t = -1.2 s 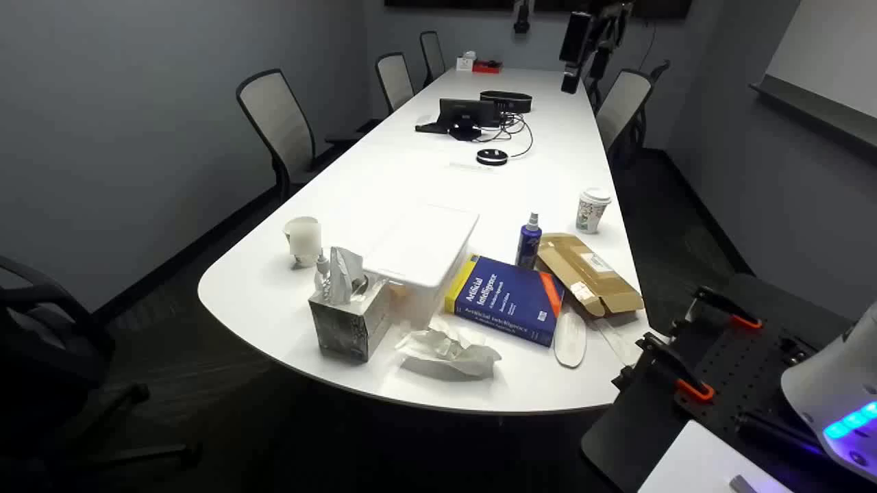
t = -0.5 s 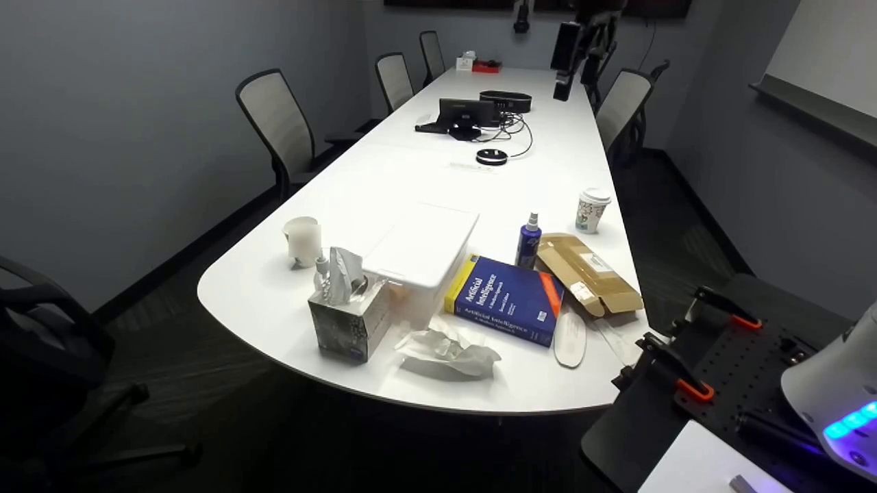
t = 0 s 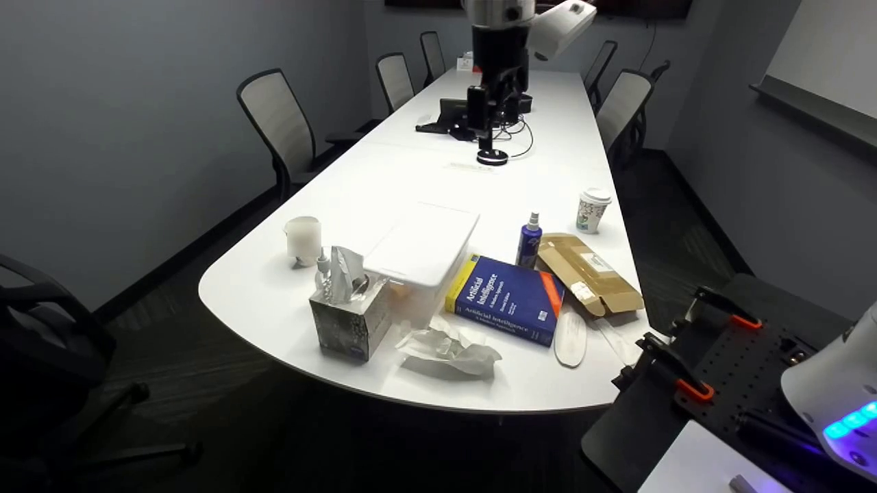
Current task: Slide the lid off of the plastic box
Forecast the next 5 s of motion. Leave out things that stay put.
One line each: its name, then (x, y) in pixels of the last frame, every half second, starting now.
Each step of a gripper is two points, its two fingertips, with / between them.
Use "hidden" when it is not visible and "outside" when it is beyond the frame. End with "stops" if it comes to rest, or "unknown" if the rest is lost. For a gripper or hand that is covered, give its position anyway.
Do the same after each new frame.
gripper: (509, 122)/(486, 147) (451, 174)/(430, 204) (425, 219)/(408, 252) (428, 250)/(414, 284) (425, 261)/(411, 294) (431, 258)/(417, 291) (429, 255)/(415, 289) (427, 250)/(413, 284) (429, 248)/(415, 281) (426, 246)/(412, 280) (424, 241)/(409, 274)

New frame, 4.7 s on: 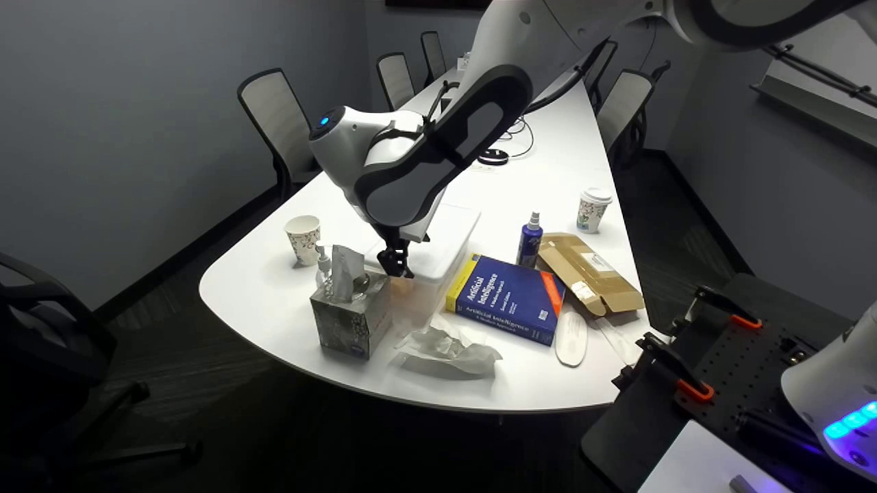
white plastic lid: (425, 238) (425, 238) (425, 236) (426, 234) (428, 231) (431, 227) (434, 221) (438, 216) stops
gripper: (424, 243)/(409, 276) (424, 241)/(409, 274) (425, 242)/(411, 275) (429, 238)/(415, 271) (433, 236)/(419, 268) (441, 230)/(427, 262) (445, 225)/(431, 255) (447, 218)/(433, 248) (447, 216)/(432, 245) (439, 214)/(423, 242) (417, 200)/(396, 222)

